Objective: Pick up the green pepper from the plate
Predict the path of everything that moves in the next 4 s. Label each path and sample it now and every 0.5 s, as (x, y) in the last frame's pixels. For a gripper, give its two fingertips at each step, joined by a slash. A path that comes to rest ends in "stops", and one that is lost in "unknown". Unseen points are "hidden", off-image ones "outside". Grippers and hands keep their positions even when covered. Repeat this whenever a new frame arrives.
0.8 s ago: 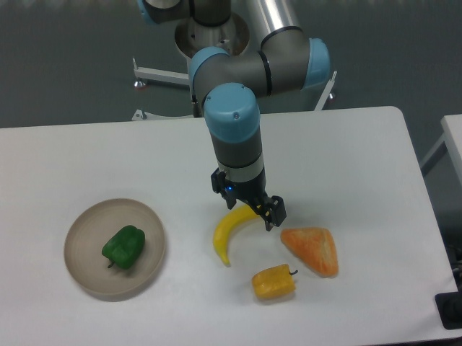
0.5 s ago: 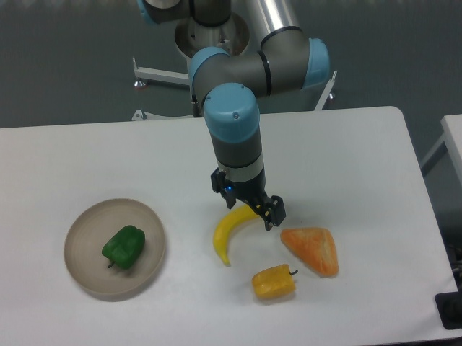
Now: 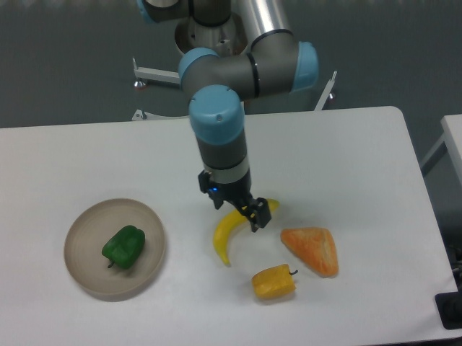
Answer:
green pepper: (123, 247) (123, 247) (123, 247) (123, 247) (123, 247) (123, 247) (123, 247) (127, 245) (204, 238)
gripper: (255, 227)/(221, 206) (211, 233)/(177, 212) (162, 249)/(124, 232) (149, 253)/(112, 237) (142, 250)/(106, 233) (143, 251)/(107, 234) (133, 249)/(113, 239) (132, 246)/(119, 239) (212, 238)/(199, 229)

